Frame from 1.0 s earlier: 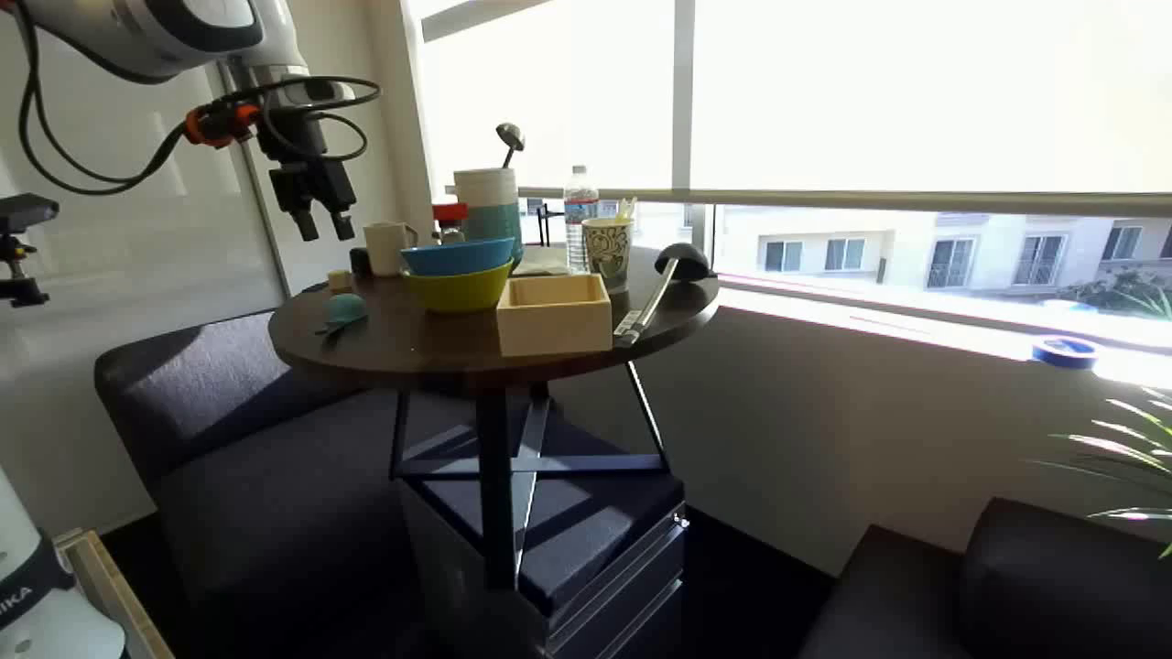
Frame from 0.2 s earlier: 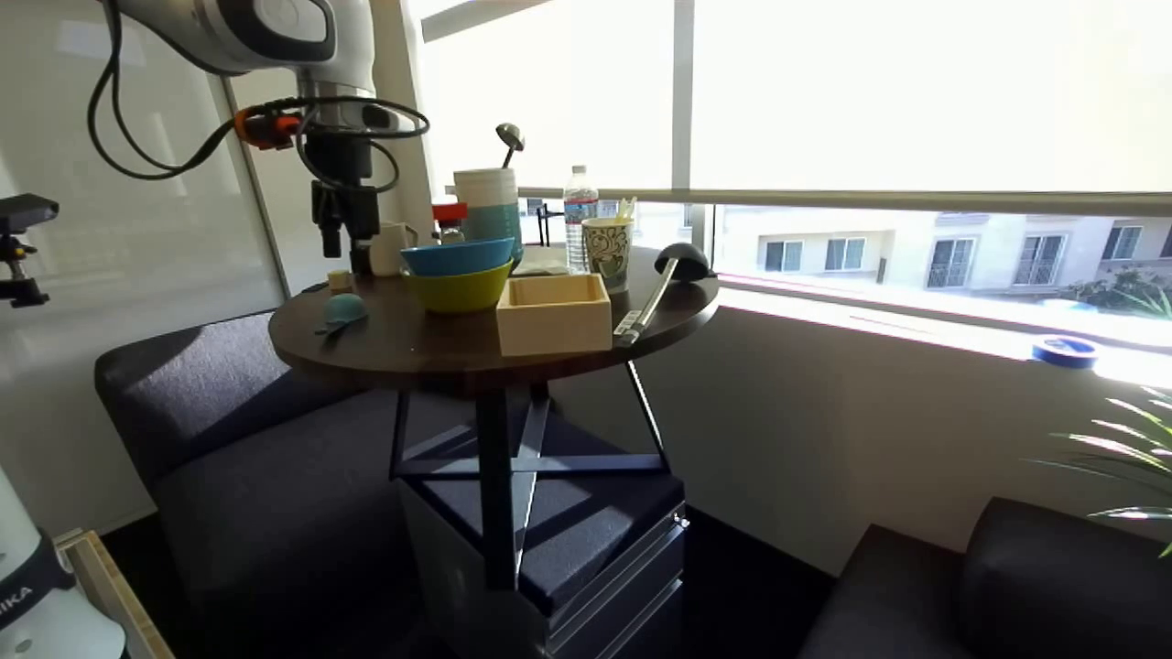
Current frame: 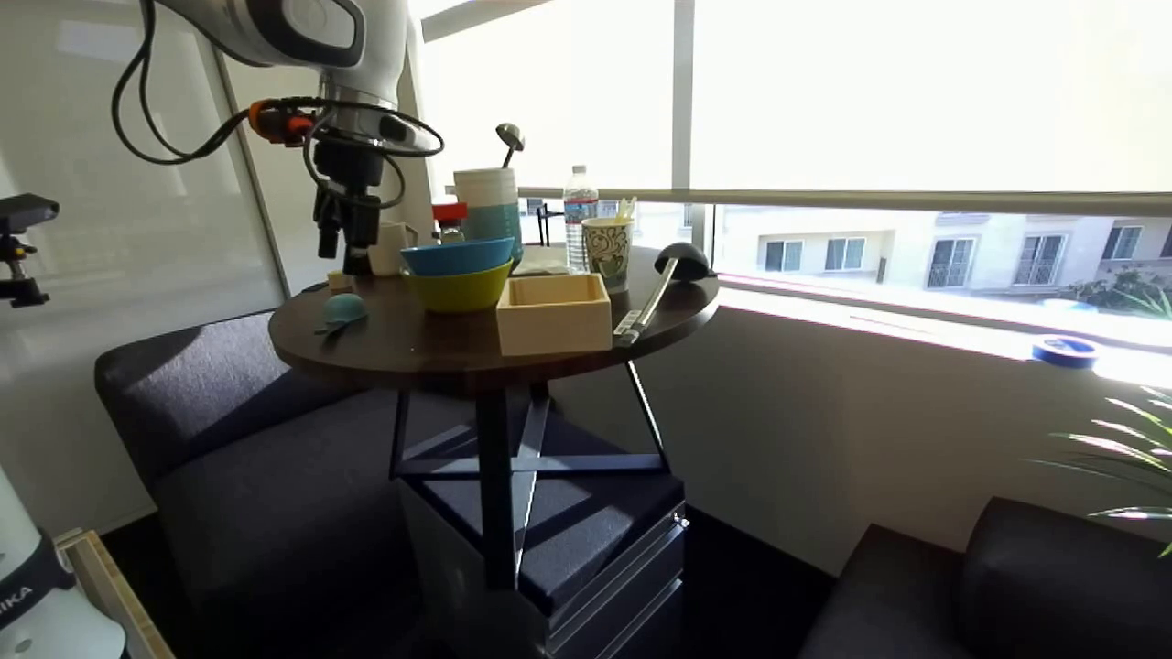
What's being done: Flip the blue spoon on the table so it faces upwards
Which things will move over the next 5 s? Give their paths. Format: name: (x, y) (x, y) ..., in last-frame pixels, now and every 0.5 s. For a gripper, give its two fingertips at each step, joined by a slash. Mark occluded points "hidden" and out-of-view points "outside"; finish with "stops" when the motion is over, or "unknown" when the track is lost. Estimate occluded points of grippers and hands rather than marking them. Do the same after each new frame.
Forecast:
gripper: (352, 273)/(329, 259) (336, 292)/(314, 262) (338, 303)/(310, 266) (352, 324)/(319, 287) (351, 336)/(317, 299) (343, 342)/(309, 304) (329, 343)/(295, 304) (318, 343)/(291, 312) (307, 339)/(296, 326) (301, 335)/(299, 332) (297, 331)/(295, 328)

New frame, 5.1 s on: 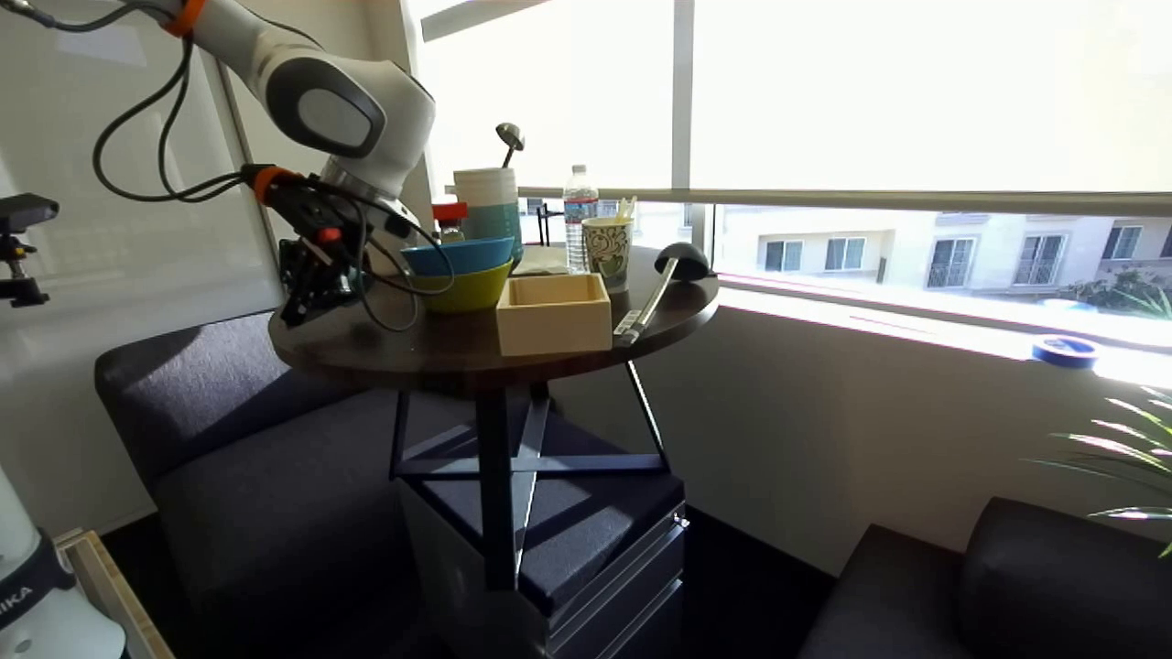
blue measuring spoon: (328, 297) (329, 278) (345, 279) (357, 283) (361, 287) (361, 287) (355, 295) stops
gripper: (292, 325)/(289, 323) (291, 306)/(288, 304) (322, 308)/(318, 308) (351, 309)/(347, 310) (353, 316)/(349, 317) (352, 316)/(348, 317) (352, 316)/(347, 318) (352, 321)/(340, 326) (364, 302)/(331, 314) (351, 275)/(311, 278) (334, 249)/(297, 242)

